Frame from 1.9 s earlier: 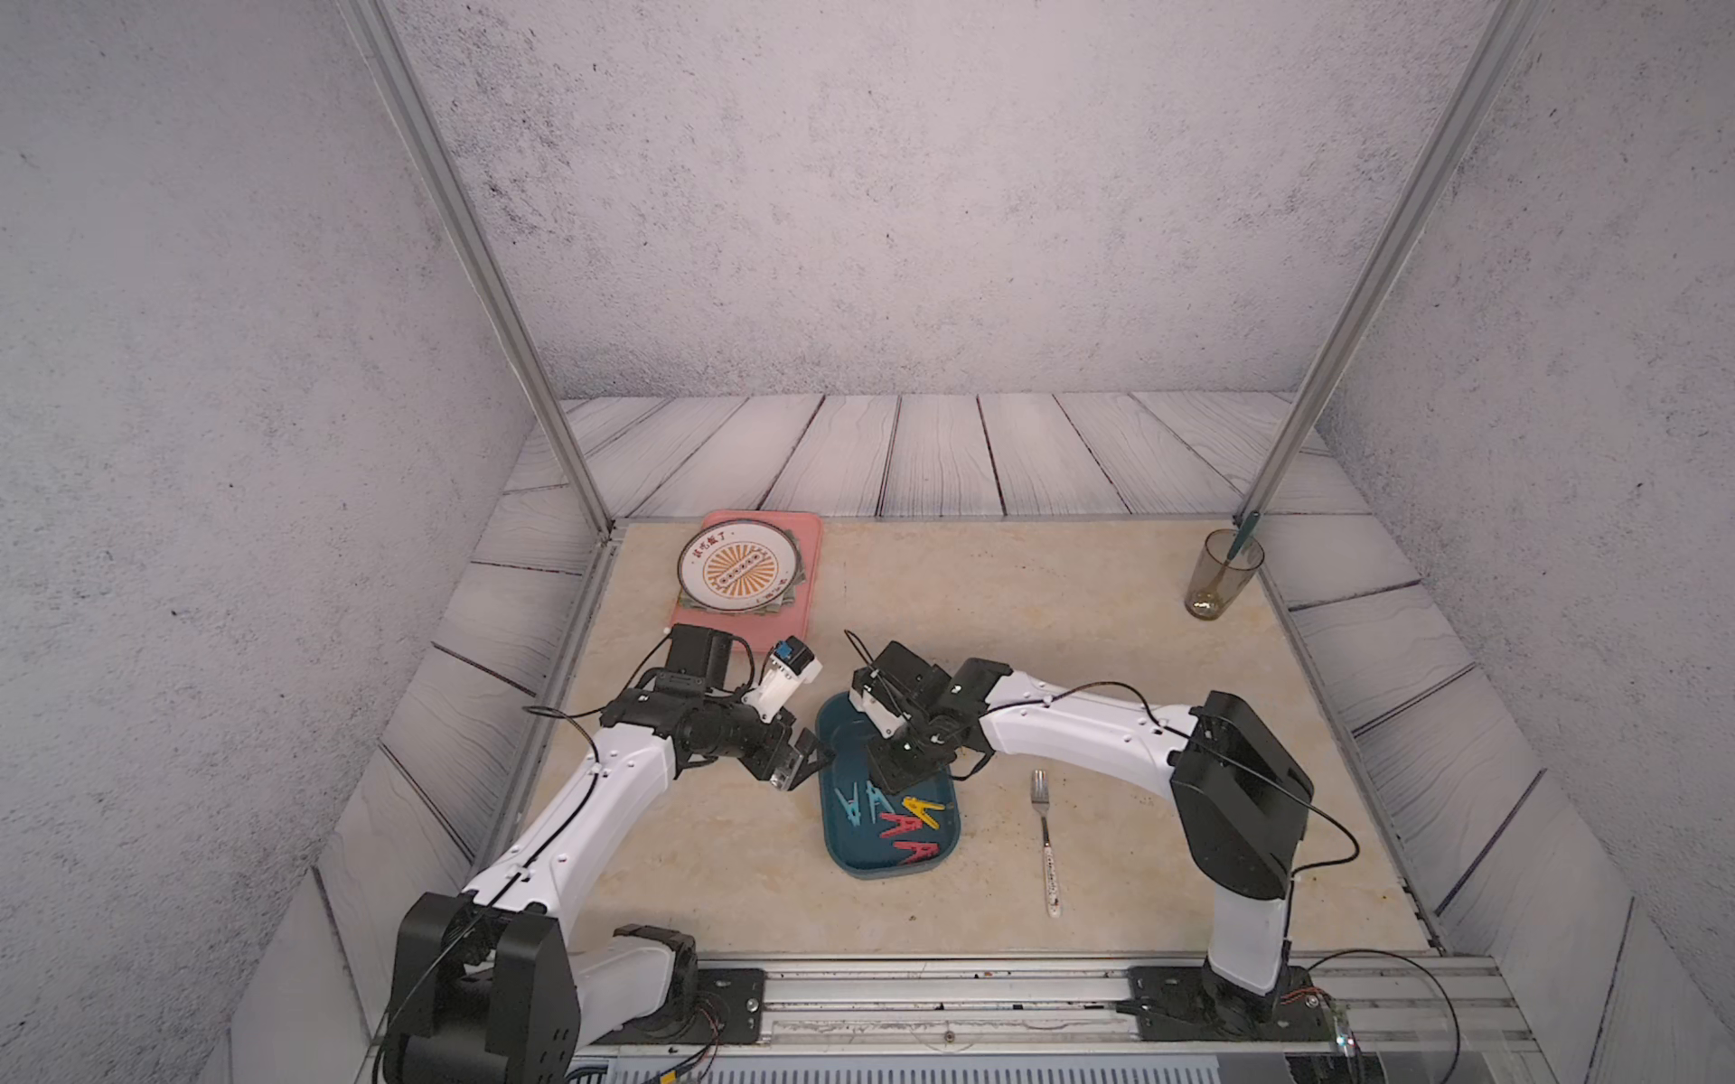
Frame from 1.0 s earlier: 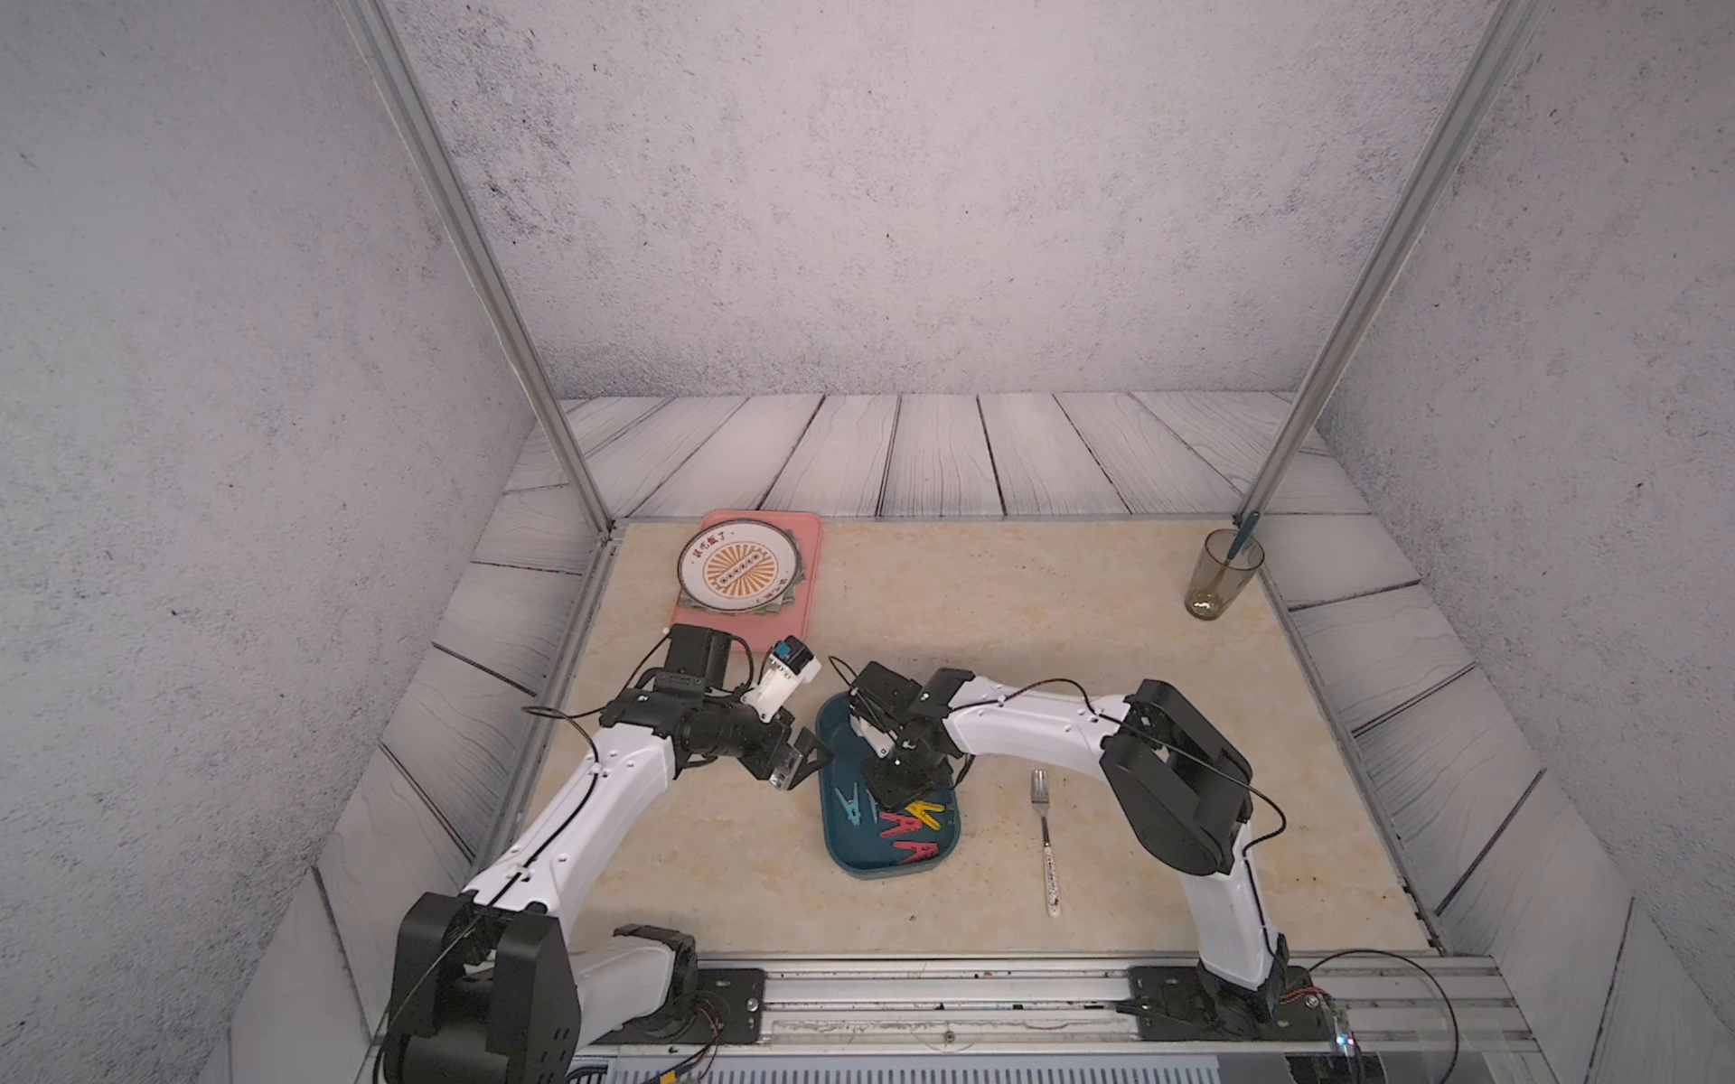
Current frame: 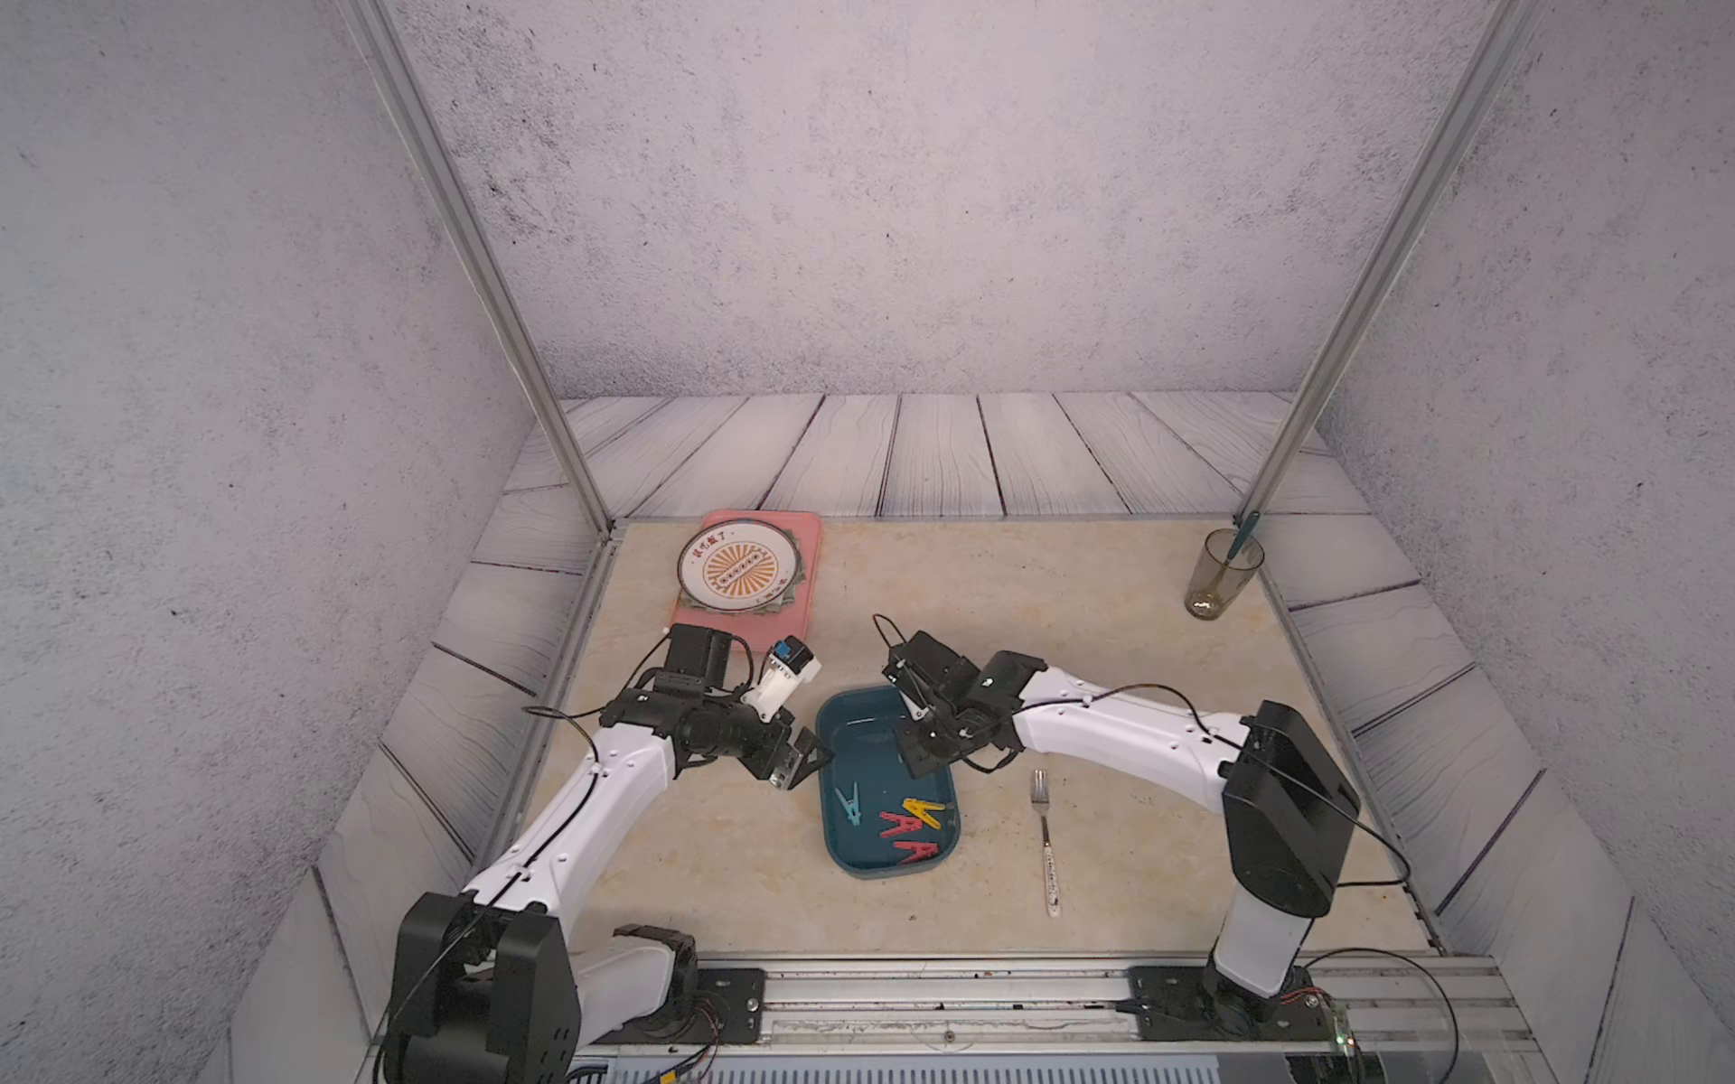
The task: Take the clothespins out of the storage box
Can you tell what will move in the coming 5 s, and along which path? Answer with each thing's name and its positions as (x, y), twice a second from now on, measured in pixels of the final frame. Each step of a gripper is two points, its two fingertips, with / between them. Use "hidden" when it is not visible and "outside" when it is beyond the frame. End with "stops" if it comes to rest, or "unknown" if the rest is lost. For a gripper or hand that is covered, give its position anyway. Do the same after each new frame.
teal clothespin: (849, 805) (849, 805) (849, 805) (849, 805) (849, 805) (849, 805) (853, 805) (874, 781) (886, 767) hidden (1000, 789)
robot's left gripper: (790, 720)/(831, 756) (791, 720)/(831, 756) (792, 721)/(832, 757) (795, 723)/(834, 760) (793, 725)/(832, 763) (785, 724)/(826, 762) (784, 727)/(825, 764) (785, 727)/(826, 765) (794, 738)/(831, 778) (804, 751)/(835, 793) (803, 750)/(834, 792)
robot's right gripper: (917, 749)/(918, 748) (985, 771)/(987, 770) (986, 788)/(988, 787) (978, 786)/(993, 781) (900, 764)/(920, 759) (859, 779)/(880, 780) (853, 796)/(863, 797) (870, 785)/(872, 785) (942, 732)/(945, 732) (1030, 765)/(1032, 765) (1005, 780)/(1007, 780)

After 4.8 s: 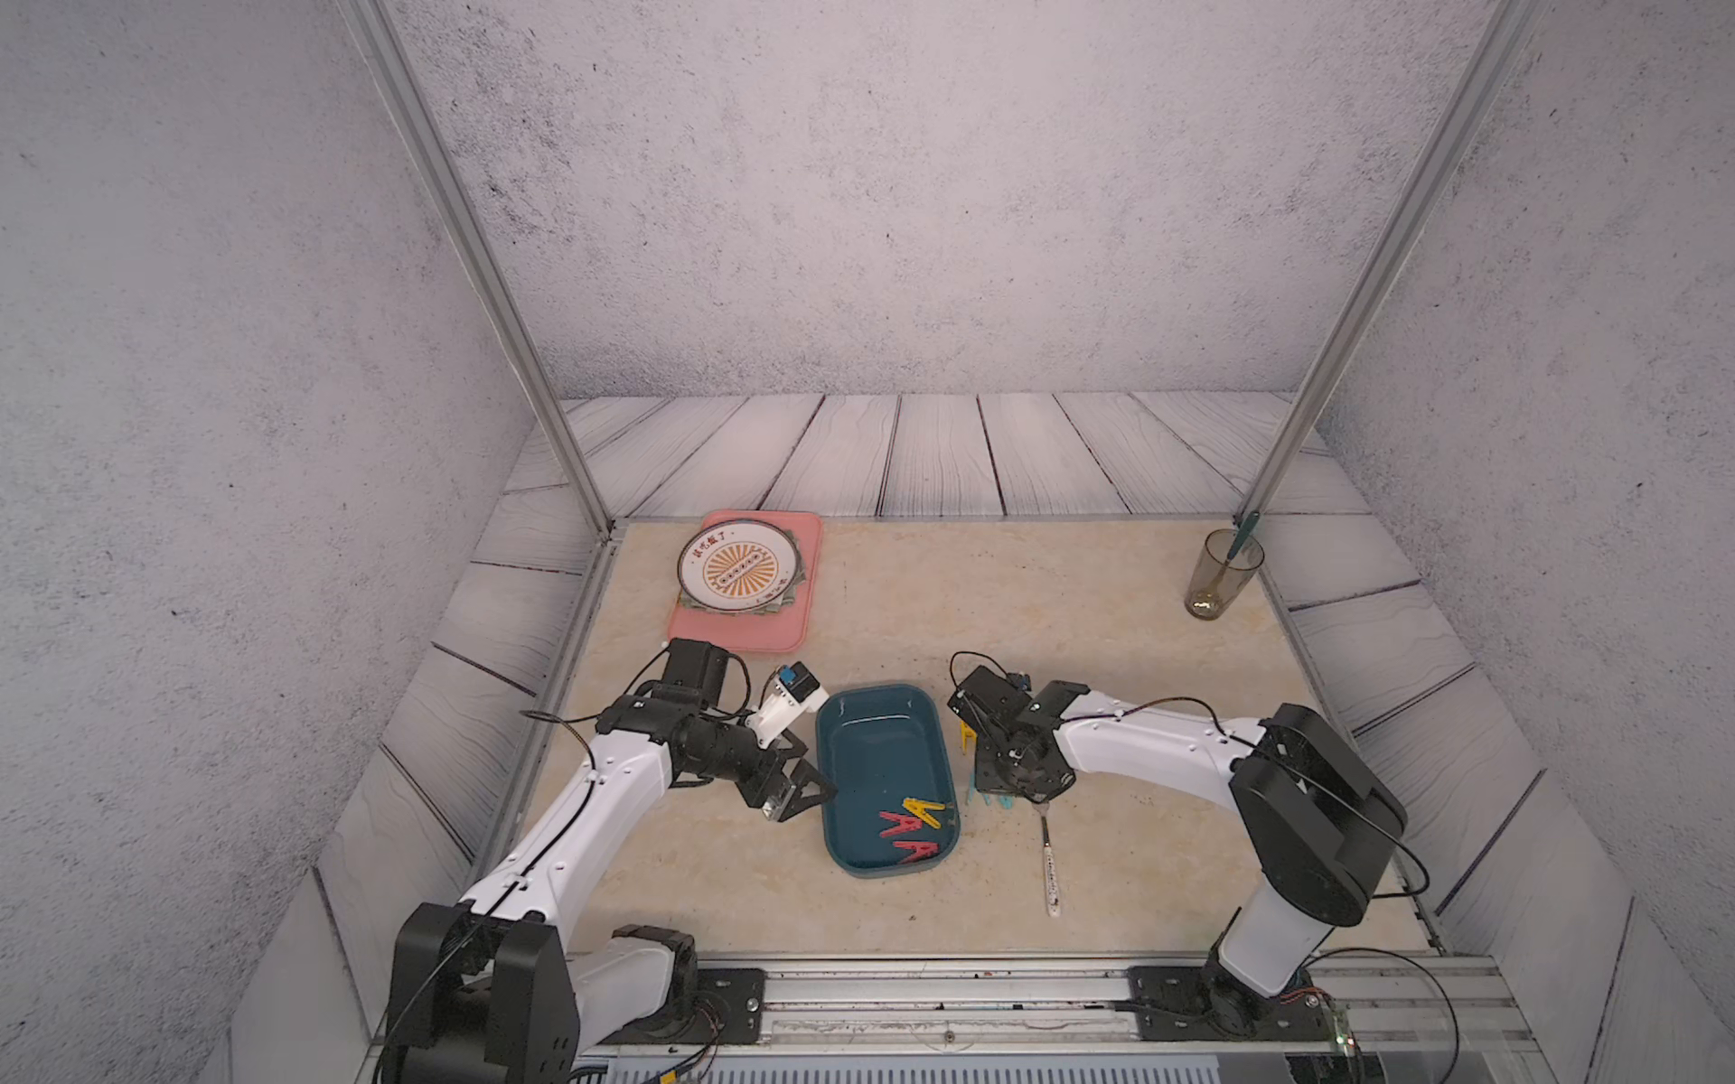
robot's right gripper: (1007, 778)/(1010, 778) (994, 766)/(1008, 766) (924, 760)/(939, 752) (922, 800)/(936, 788) (913, 812)/(930, 791) (910, 825)/(932, 790) (913, 812)/(925, 796) (902, 790)/(908, 784) (888, 797)/(900, 785) stops

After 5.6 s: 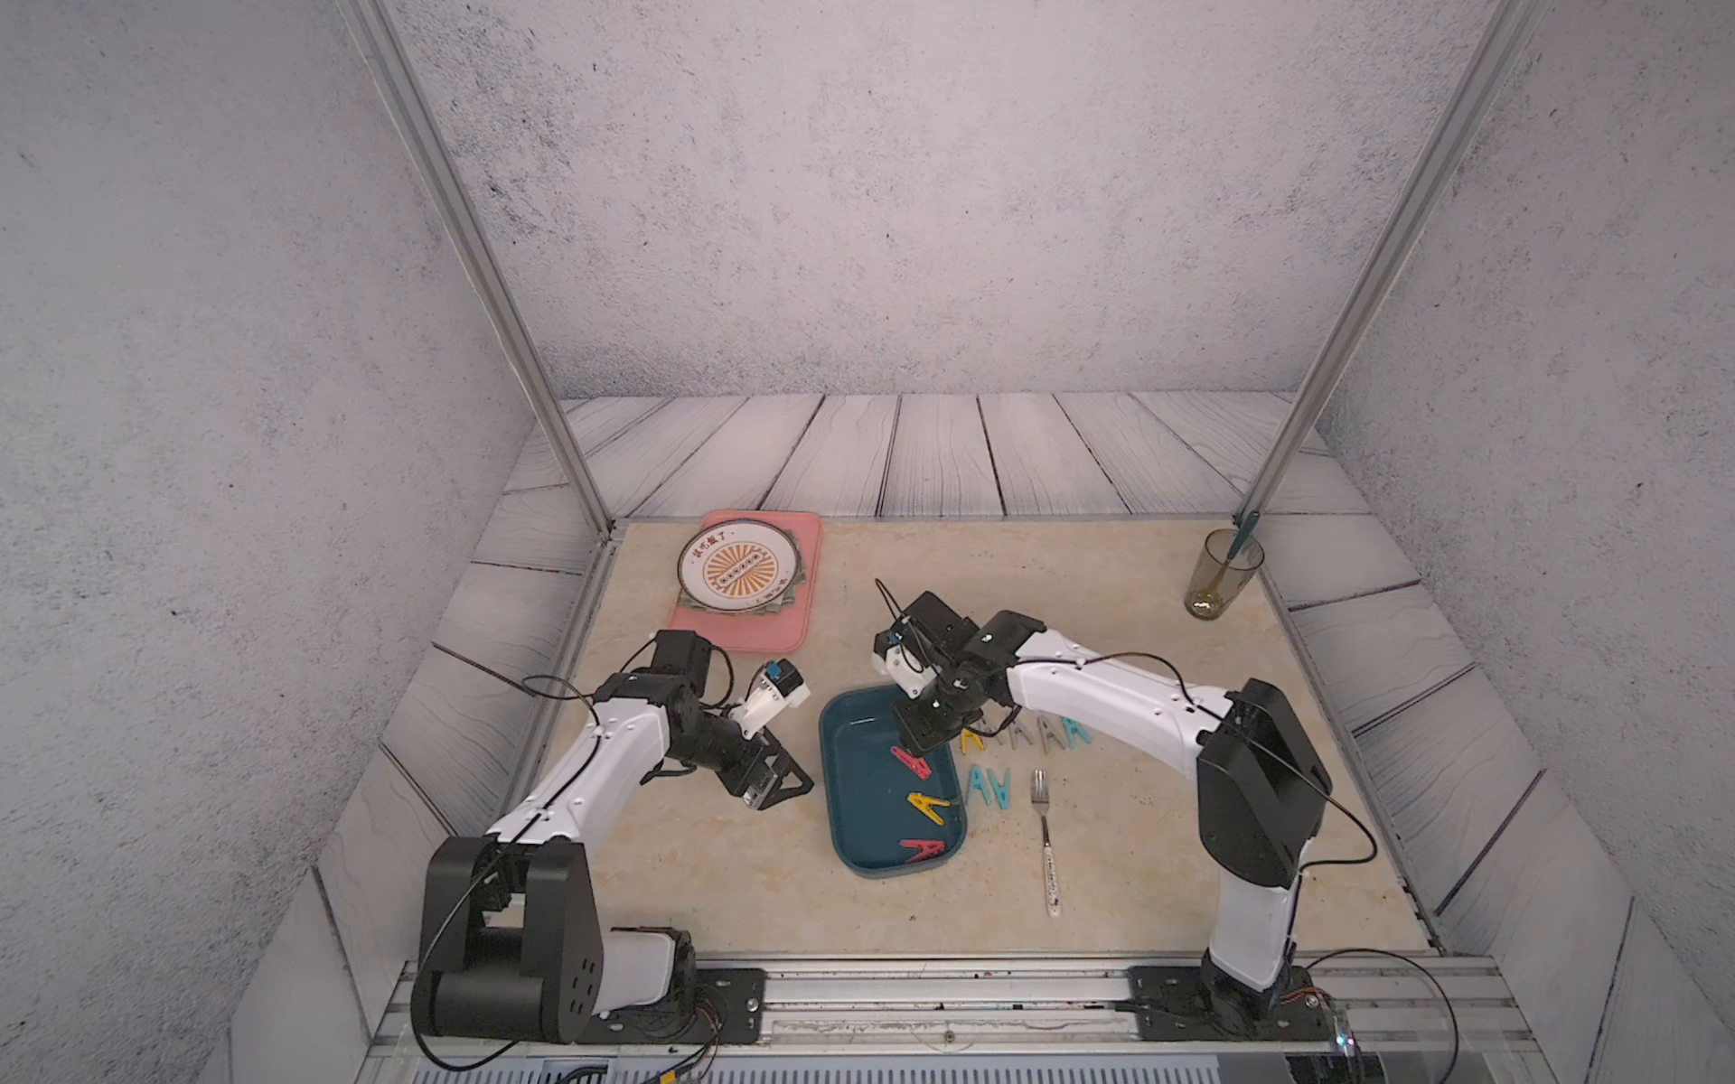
red clothespin: (911, 759) (1011, 769) (1070, 776) stops
yellow clothespin: (930, 808) (930, 808) (930, 808) (930, 808) (930, 808) (930, 808) (930, 808) (929, 806) (928, 796) (982, 757) (1064, 758)
robot's right gripper: (904, 743)/(905, 742) (1049, 723)/(1051, 723) (1074, 764)/(1076, 764) (1040, 736)/(1056, 737) (952, 749)/(966, 737) (912, 777)/(930, 757) (907, 805)/(929, 779) (908, 804)/(920, 791) (909, 794)/(915, 787) (960, 721)/(968, 717) (1071, 745)/(1080, 746)

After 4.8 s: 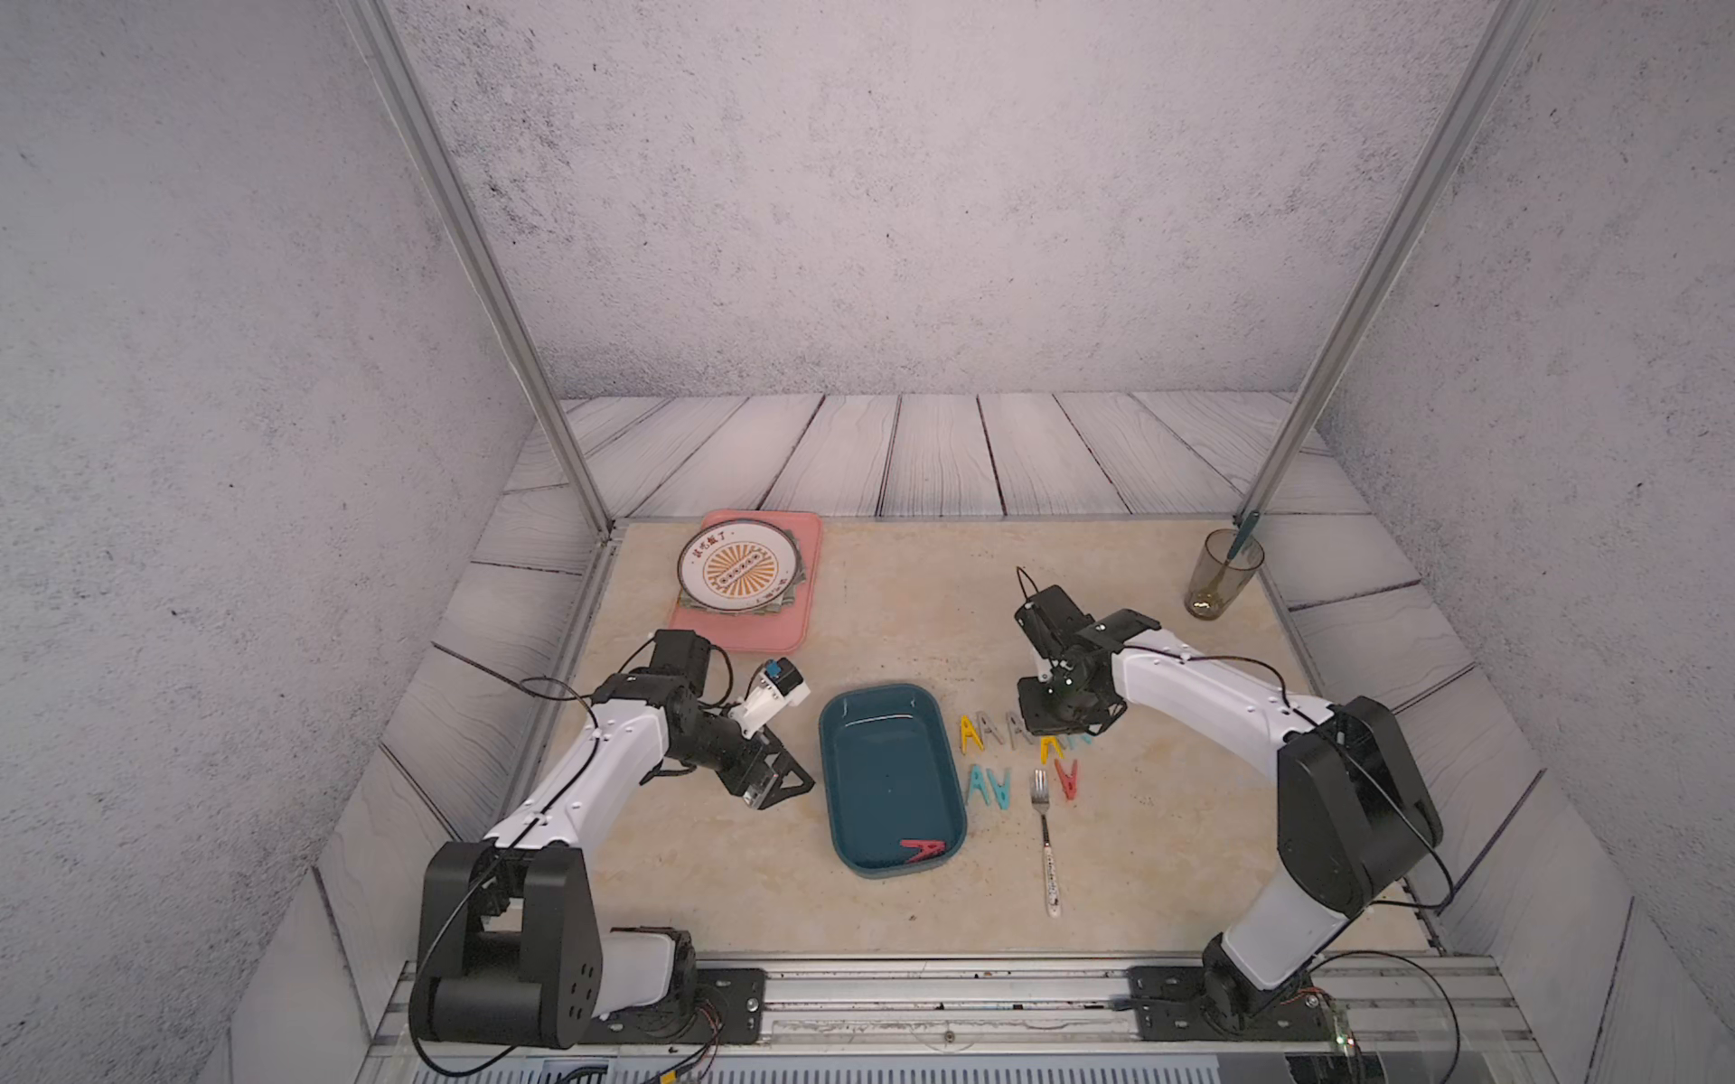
yellow clothespin: (1049, 745) (1087, 778) stops
robot's left gripper: (779, 749)/(811, 786) (779, 747)/(811, 785) (777, 727)/(813, 765) (773, 724)/(813, 758) (776, 720)/(815, 746) (773, 718)/(813, 745) (771, 733)/(809, 771) (760, 730)/(804, 772) stops
robot's right gripper: (1038, 726)/(1048, 725) (1083, 763)/(1092, 763) (1054, 739)/(1080, 737) (960, 747)/(980, 737) (910, 787)/(931, 773) (915, 826)/(936, 806) (917, 835)/(939, 812) (920, 782)/(947, 759) (931, 763)/(959, 742) (931, 767)/(956, 749) (919, 822)/(940, 800)

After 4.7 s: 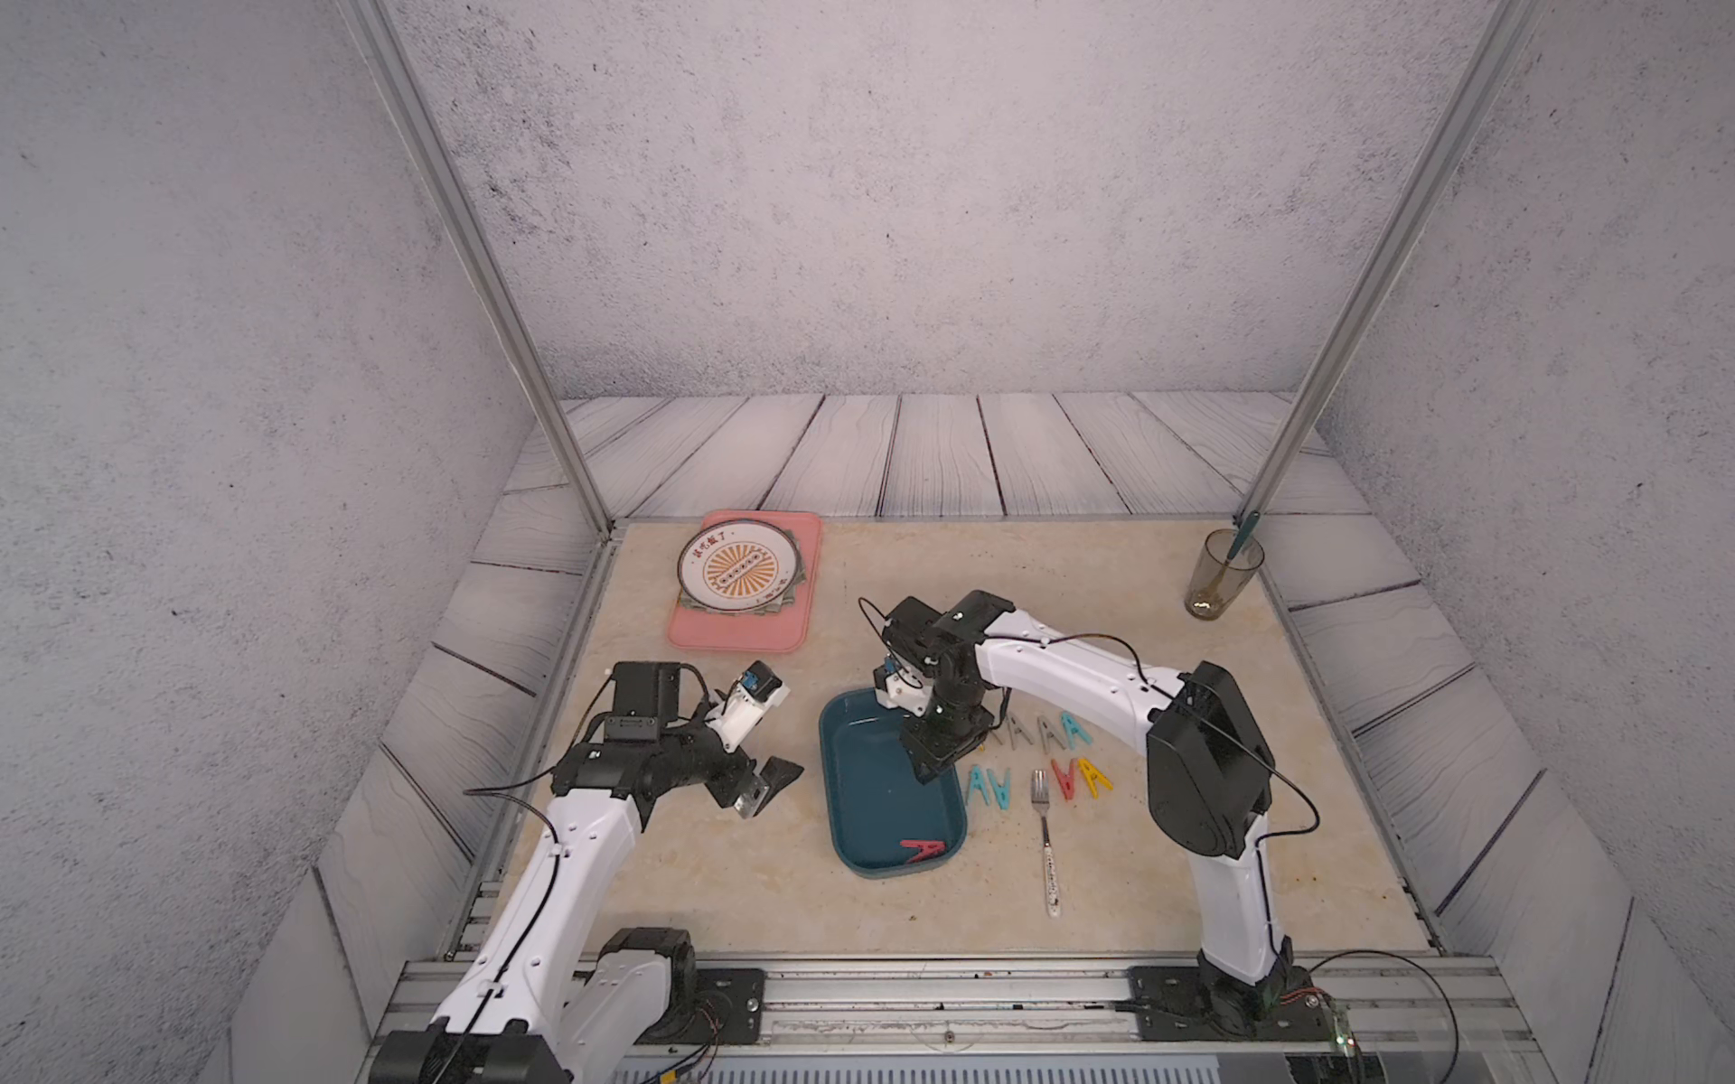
red clothespin: (922, 848) (924, 848) (927, 846) (925, 837) (958, 797) (1058, 753) (1115, 763) stops
robot's left gripper: (757, 719)/(799, 770) (757, 730)/(799, 780) (751, 729)/(795, 779) (747, 730)/(793, 778) (745, 732)/(792, 780) (728, 739)/(783, 779) (717, 735)/(776, 773) (707, 727)/(770, 761) (681, 712)/(748, 731) (665, 687)/(731, 691) (678, 664)/(743, 669)
robot's right gripper: (920, 783)/(942, 766) (904, 843)/(924, 817) (897, 853)/(916, 830) (907, 835)/(907, 835) (930, 752)/(930, 752) (1080, 744)/(1081, 744) (1119, 743)/(1120, 743) (1113, 740)/(1128, 739) (1111, 680)/(1176, 681) (1123, 706)/(1193, 702) (1129, 661)/(1198, 662)

